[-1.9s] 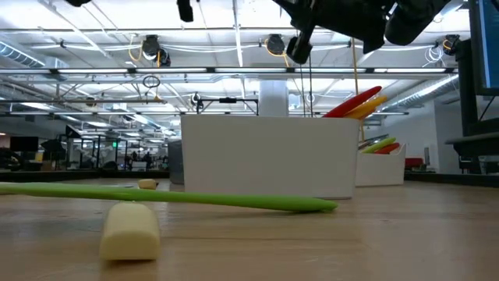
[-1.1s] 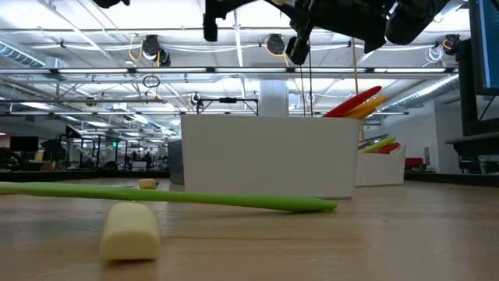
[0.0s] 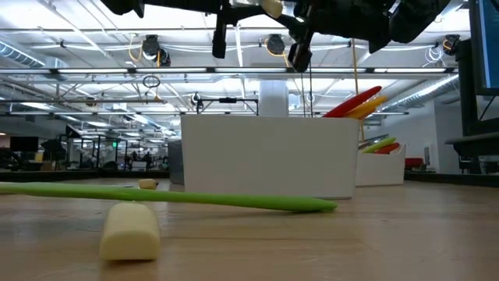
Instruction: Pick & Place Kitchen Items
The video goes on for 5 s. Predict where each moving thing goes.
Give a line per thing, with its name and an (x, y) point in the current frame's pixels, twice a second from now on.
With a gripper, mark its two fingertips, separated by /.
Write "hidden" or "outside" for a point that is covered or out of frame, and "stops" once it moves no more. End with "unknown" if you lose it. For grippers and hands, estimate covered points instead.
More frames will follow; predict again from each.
knife with cream handle: (263, 5) (233, 46) (222, 79) (223, 92) (225, 101) (228, 119) (229, 128) hidden hidden hidden hidden
robot's left gripper: (275, 4)/outside (254, 46)/(255, 42) (230, 91)/(232, 88) (219, 105)/(222, 102) (229, 116)/(232, 114) (234, 137)/(237, 135) (231, 141)/(235, 139) (230, 141)/(242, 131) (224, 86)/(235, 73) (114, 101)/(133, 91) (54, 128)/(68, 126)
robot's right gripper: outside/(260, 4) outside/(269, 14) (276, 1)/(271, 16) outside outside outside outside outside outside outside outside

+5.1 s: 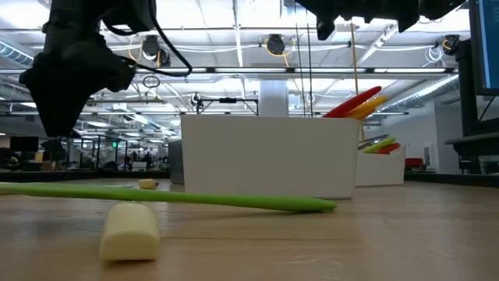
knife with cream handle: (48, 189) (48, 189) (46, 185) (39, 177) (32, 168) (48, 133) (108, 74) (181, 66) (215, 92) (214, 112) (211, 128)
robot's left gripper: (48, 134)/(59, 133) outside outside outside outside outside (118, 52)/(123, 45) (188, 52)/(191, 48) (229, 80)/(232, 76) (221, 100)/(224, 98) (226, 122)/(229, 120)
robot's right gripper: outside outside outside/(293, 4) outside/(292, 4) outside/(292, 7) (292, 4)/(291, 11) (292, 7)/(291, 14) (292, 8)/(291, 15) (292, 15)/(291, 22) stops

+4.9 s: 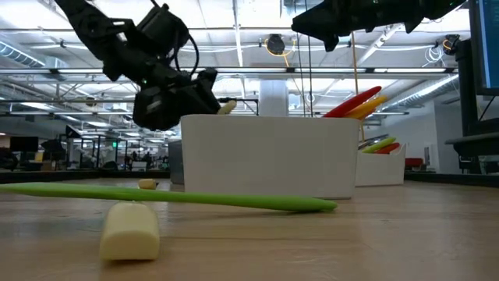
knife with cream handle: (148, 184) (148, 184) (148, 184) (148, 184) (148, 184) (148, 184) (148, 184) (148, 184) (144, 184) (141, 184) (123, 183)
robot's left gripper: (221, 120)/(224, 117) (226, 138)/(231, 131) (241, 99)/(248, 81) (220, 57)/(230, 39) (135, 123)/(167, 104) (128, 171)/(159, 157) (130, 192)/(163, 179) (105, 204)/(140, 195) (106, 203)/(121, 200) (108, 203)/(120, 200) (100, 196)/(113, 193)

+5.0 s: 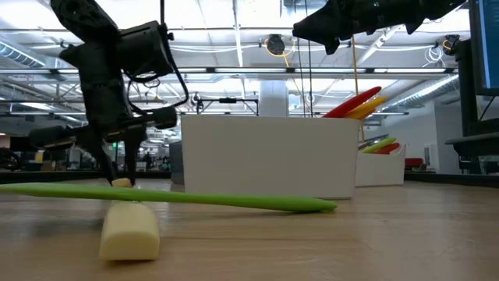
knife with cream handle: (123, 183) (104, 176) (92, 177) (90, 180) (90, 183) (90, 183) (101, 168) (129, 131) (157, 101) (187, 101) (216, 101)
robot's left gripper: (100, 196)/(113, 193) (96, 177)/(109, 175) (83, 179)/(96, 177) (79, 181)/(92, 179) (72, 181)/(98, 179) (71, 195)/(105, 192) (69, 198)/(80, 198) (85, 170)/(92, 169) (162, 95)/(166, 91) (220, 69)/(222, 64) (221, 91)/(224, 87)

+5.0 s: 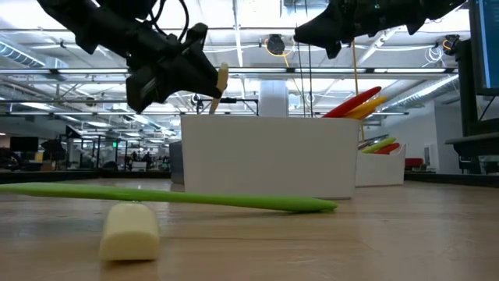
knife with cream handle: (216, 101) (214, 115) (211, 123) hidden hidden hidden hidden hidden hidden hidden hidden
robot's left gripper: (221, 91)/(224, 87) (218, 107)/(221, 104) (214, 117)/(220, 110) (218, 107)/(230, 90) (232, 50)/(241, 31) outside (156, 70)/(182, 28) (141, 83)/(153, 41) (121, 71)/(108, 28) (121, 87)/(107, 53) (122, 91)/(107, 58)
robot's right gripper: (294, 29)/(293, 35) (296, 35)/(295, 41) (296, 35)/(295, 41) (296, 35)/(295, 41) (296, 36)/(295, 41) (296, 36)/(295, 41) (296, 34)/(295, 40) outside outside outside outside

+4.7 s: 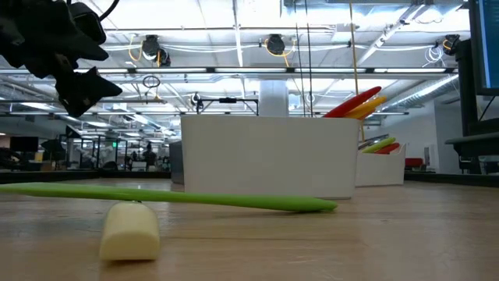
robot's left gripper: (121, 90)/(106, 56) (122, 91)/(107, 58) (122, 91)/(107, 58) (122, 91)/(108, 58) (122, 91)/(109, 58) (124, 92)/(111, 59) (123, 92)/(112, 59) (126, 93)/(117, 60) (126, 93)/(117, 61) (124, 97)/(115, 66) (124, 97)/(116, 65)
robot's right gripper: outside outside outside/(338, 17) outside/(462, 8) (318, 70)/(298, 81) (277, 73)/(259, 80) (297, 103)/(276, 102) (287, 149)/(262, 141) (266, 138)/(245, 131) (229, 126)/(207, 120) (214, 156)/(196, 149)

